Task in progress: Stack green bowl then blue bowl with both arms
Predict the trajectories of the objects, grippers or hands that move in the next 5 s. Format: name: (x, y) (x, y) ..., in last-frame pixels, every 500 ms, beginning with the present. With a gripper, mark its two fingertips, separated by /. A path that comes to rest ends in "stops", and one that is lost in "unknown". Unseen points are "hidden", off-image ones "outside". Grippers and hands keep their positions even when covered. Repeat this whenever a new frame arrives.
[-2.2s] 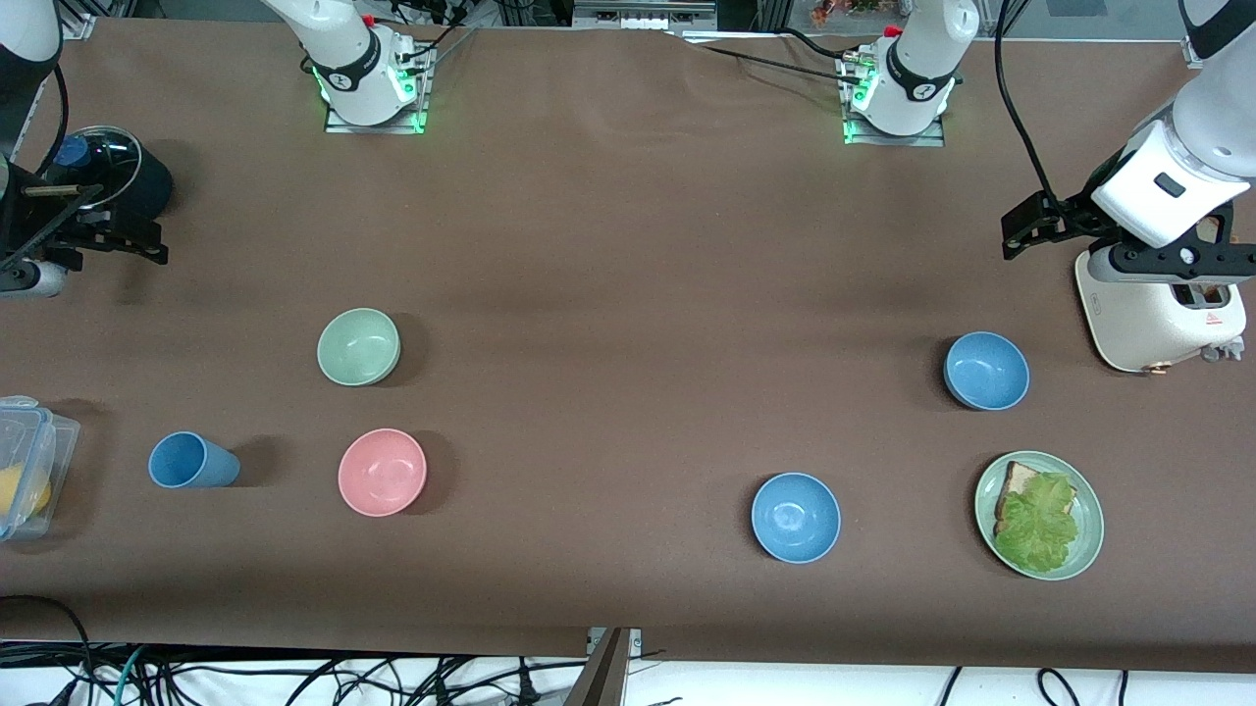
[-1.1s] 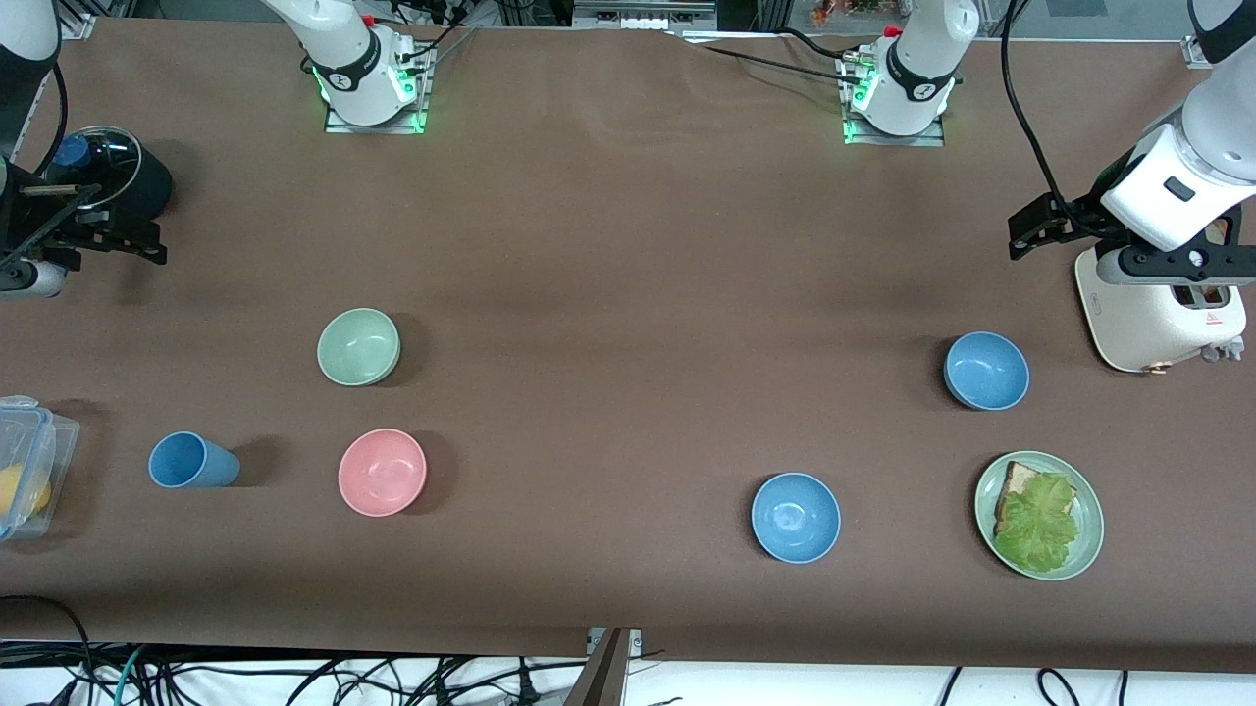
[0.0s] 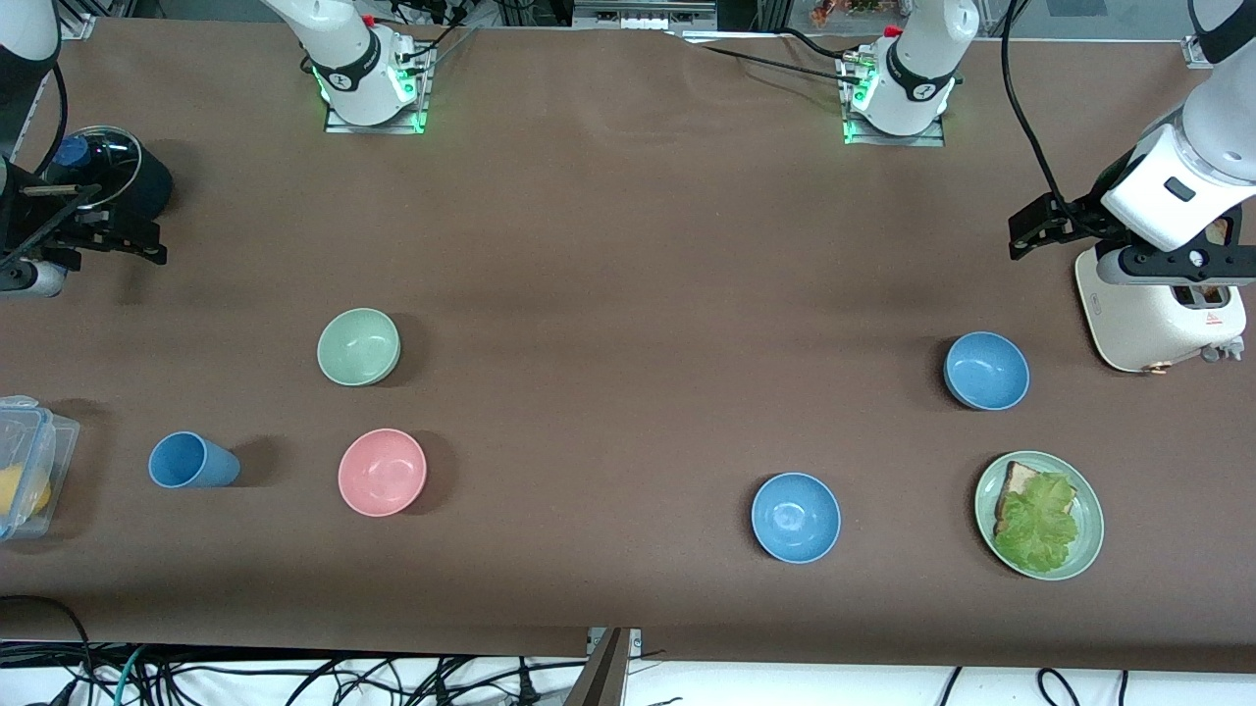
robot's right gripper: (83, 263)/(160, 257) (82, 263)/(160, 257) (82, 263)/(160, 257) (94, 271)/(170, 265) (159, 313)/(225, 307) (230, 348)/(286, 342) (275, 356)/(326, 352) (292, 351)/(340, 347) (316, 348)/(342, 346) (330, 346)/(332, 346) (338, 356)/(340, 356)

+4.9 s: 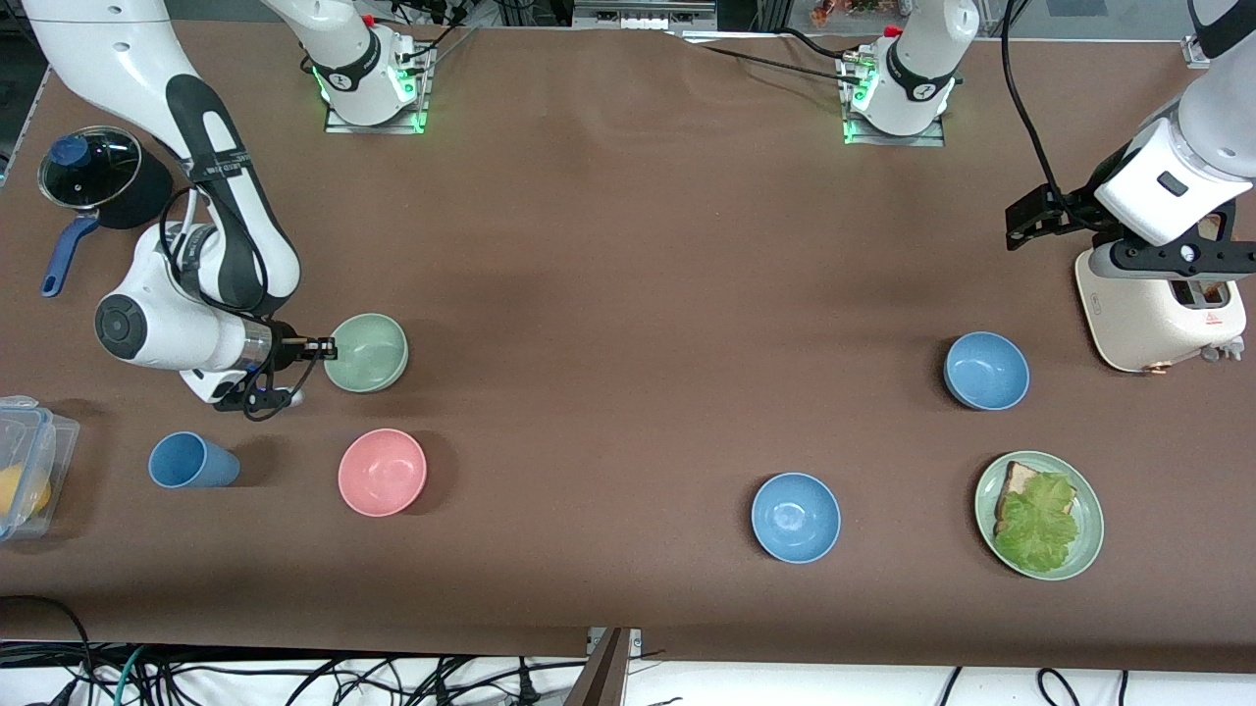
green bowl: (365, 353) (428, 350) (525, 343) (602, 337) (638, 337) (656, 333) stops
robot's left gripper: (1011, 242)/(1090, 244) (1011, 242)/(1090, 244) (1012, 242)/(1091, 244) (1012, 242)/(1091, 244) (1011, 242)/(1091, 245) (1011, 243)/(1090, 245) (1007, 247)/(1086, 249) (1004, 253)/(1082, 255) (1003, 253)/(1081, 256) (995, 279)/(1070, 282) (956, 364)/(1021, 366)
robot's right gripper: (331, 353)/(333, 353) (395, 350)/(397, 350) (488, 340)/(491, 340) (567, 330)/(569, 330) (600, 329)/(602, 330) (617, 325)/(622, 326) (596, 336)/(631, 344) (443, 370)/(500, 364) (319, 392)/(379, 378) (239, 365)/(304, 353) (148, 329)/(224, 319)

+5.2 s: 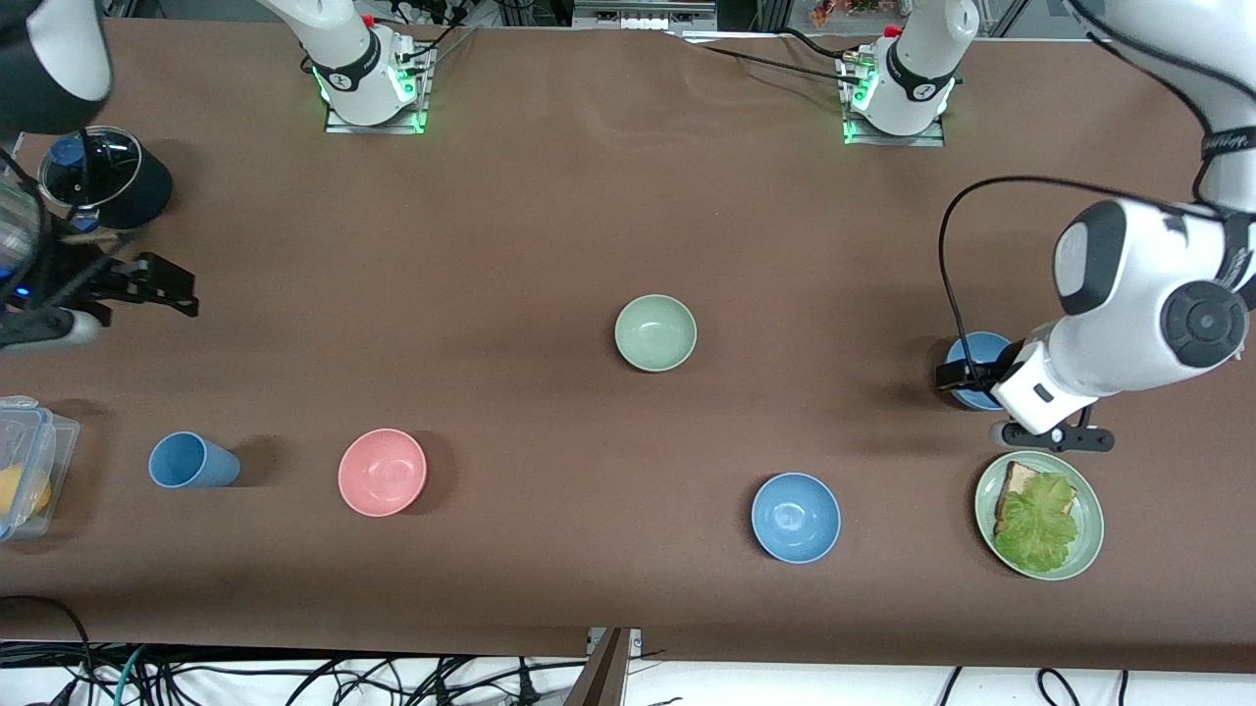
blue bowl: (985, 371) (985, 371) (985, 371) (985, 371) (989, 375) (967, 382) (845, 359) (694, 343) (661, 337) stops
robot's left gripper: (943, 383)/(1005, 387) (932, 392)/(988, 398) (923, 376)/(976, 382) (926, 376)/(965, 381) (944, 378)/(947, 378) (938, 377)/(941, 377) (793, 342)/(797, 343) (640, 309)/(642, 311) (629, 331)/(631, 332) (628, 314)/(631, 315) (625, 300)/(628, 302)
robot's right gripper: (114, 318)/(193, 310) (94, 289)/(174, 281) stops

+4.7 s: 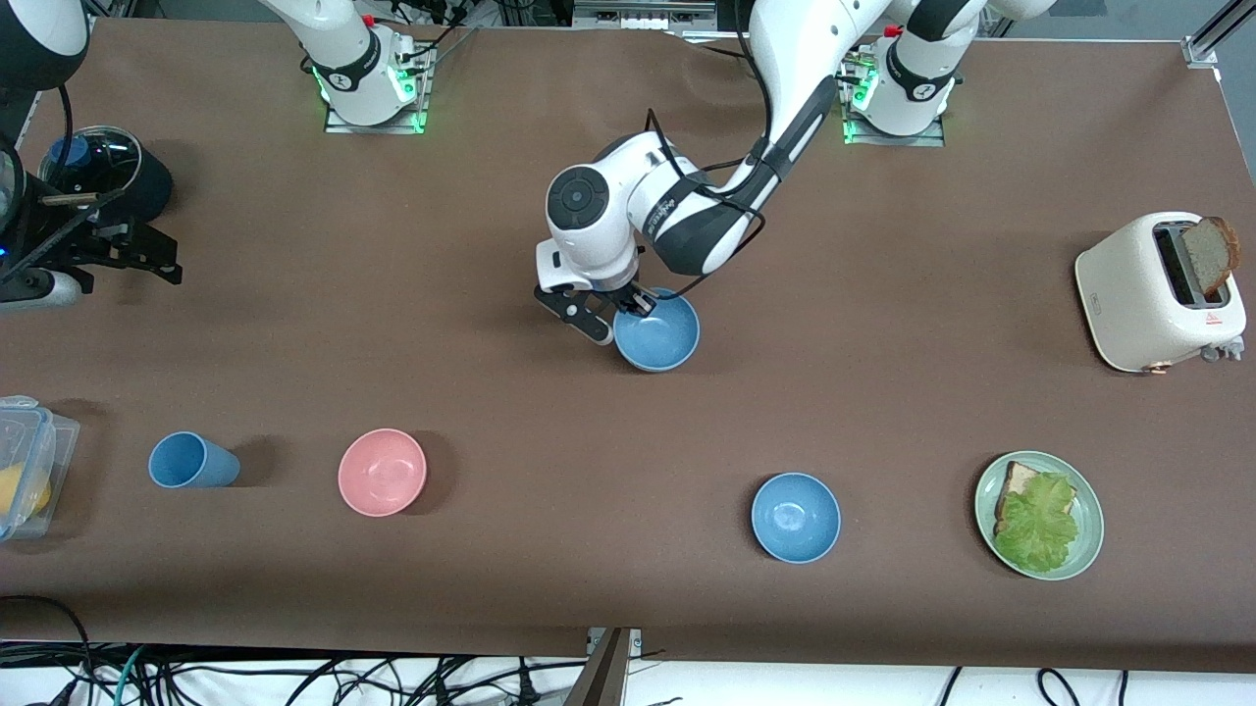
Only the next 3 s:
robot's left gripper: (623, 304)/(626, 305) (628, 302)/(630, 303) (618, 295)/(640, 310) (673, 307)/(732, 330) (932, 369)/(1008, 367) (1018, 308)/(1091, 305) unknown

